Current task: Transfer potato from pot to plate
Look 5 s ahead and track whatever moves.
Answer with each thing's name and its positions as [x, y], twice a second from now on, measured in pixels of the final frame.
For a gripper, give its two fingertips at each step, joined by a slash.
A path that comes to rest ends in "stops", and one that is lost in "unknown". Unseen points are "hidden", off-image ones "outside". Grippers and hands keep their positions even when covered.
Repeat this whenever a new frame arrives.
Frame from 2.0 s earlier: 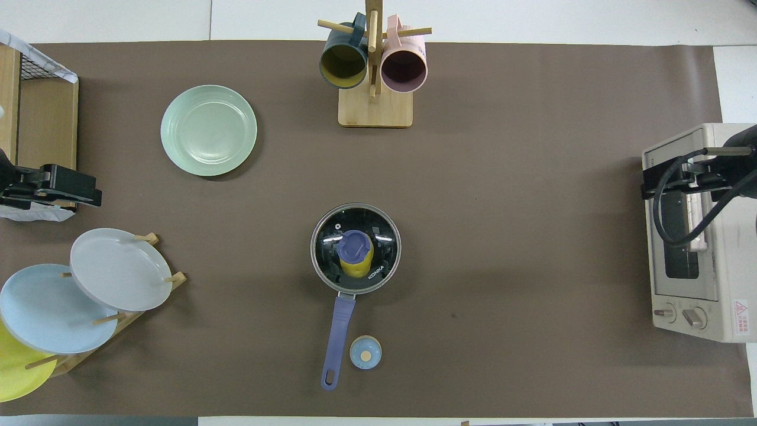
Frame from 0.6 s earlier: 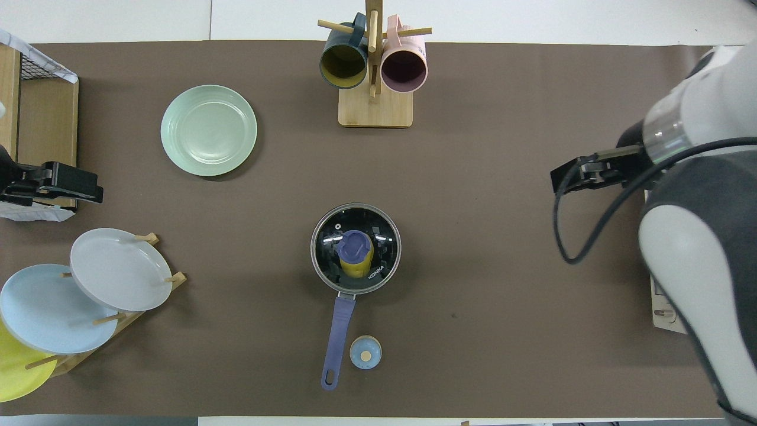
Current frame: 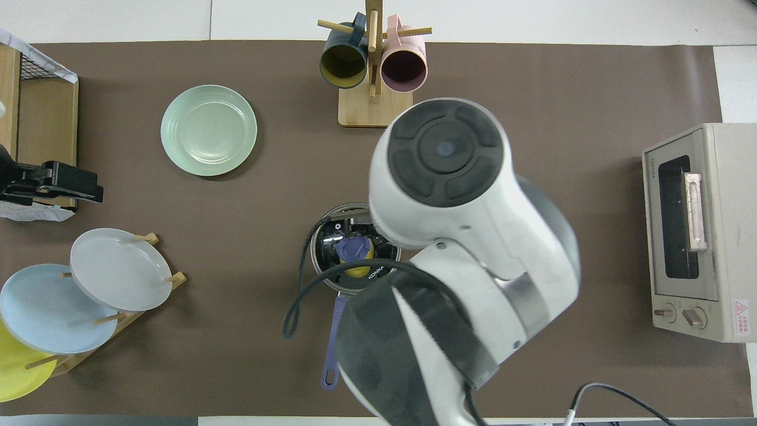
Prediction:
glass lid with blue knob: [356, 248] [356, 248] hidden [356, 248] [356, 248] [359, 243] [409, 212] [554, 185] [559, 219] [557, 225] [557, 225]
robot's left gripper: [95, 193]/[28, 196] [95, 193]/[28, 196] [95, 191]/[28, 194] [94, 190]/[28, 194] [95, 190]/[28, 194] [95, 190]/[28, 194] [125, 185]/[58, 186] [240, 204]/[176, 211] [345, 238]/[292, 244] [373, 244]/[328, 249] [376, 249]/[332, 253]
robot's right gripper: [430, 226]/[370, 231] [384, 240]/[331, 246] [381, 241]/[333, 249] [379, 239]/[333, 248] [372, 241]/[339, 248] [374, 237]/[341, 243] [466, 176]/[433, 188] [578, 169]/[549, 183] [581, 206]/[554, 218] [586, 207]/[549, 224] [631, 178]/[582, 197]

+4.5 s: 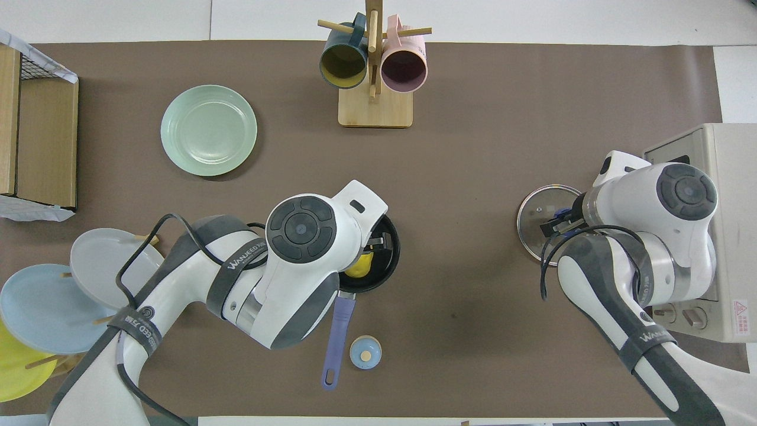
yellow potato: [356, 254] hidden hidden hidden [356, 252] [326, 229] [208, 157] [181, 133] [196, 132] [201, 133] [205, 135]
robot's left gripper: [373, 244]/[328, 248] [375, 249]/[331, 253] [378, 252]/[336, 254] [375, 251]/[339, 252] [369, 244]/[340, 246] [341, 217]/[307, 223] [211, 139]/[175, 146] [196, 123]/[166, 128] [210, 125]/[182, 128] [214, 132]/[184, 134] [200, 114]/[156, 117]
robot's right gripper: [585, 208]/[549, 225] [626, 180]/[578, 199] [691, 187]/[627, 197] [697, 188]/[632, 196] [703, 187]/[637, 195] [716, 184]/[648, 190] [735, 184]/[667, 187] stops

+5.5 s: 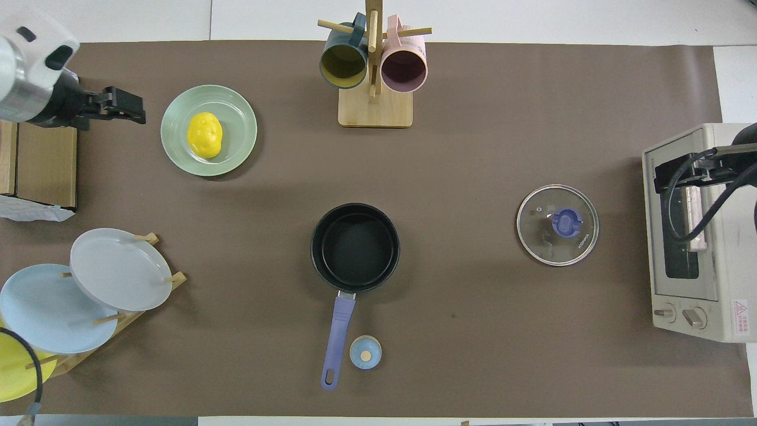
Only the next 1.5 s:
robot's left gripper: [93, 133]/[33, 141] [84, 198]/[18, 204] [87, 183]/[20, 189] [92, 189]/[27, 195]

